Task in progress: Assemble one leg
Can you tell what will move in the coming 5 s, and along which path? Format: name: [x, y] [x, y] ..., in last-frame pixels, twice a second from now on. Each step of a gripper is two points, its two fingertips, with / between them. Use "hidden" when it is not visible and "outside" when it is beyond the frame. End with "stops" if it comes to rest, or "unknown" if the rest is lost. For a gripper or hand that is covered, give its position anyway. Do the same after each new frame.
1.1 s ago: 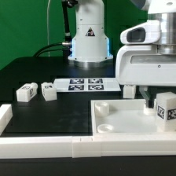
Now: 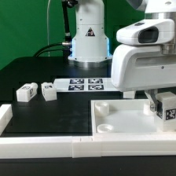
white table leg with tags: [167, 112] [167, 112] [167, 112] [167, 112] [167, 112] [167, 112] [167, 112] [167, 112] [159, 111] [150, 110] [152, 111]
white square tabletop: [133, 121] [133, 121] [133, 121] [133, 121] [133, 121] [133, 121] [132, 121] [132, 121] [127, 118] [121, 117] [122, 118]
gripper: [160, 110]/[174, 108] [159, 109]/[174, 110] [161, 107]/[174, 111] [156, 106]/outside [151, 109]/outside [151, 111]/outside [159, 110]/[172, 108] [159, 108]/[174, 109] [152, 107]/[167, 111] [143, 105]/[159, 111] [136, 103]/[167, 114]

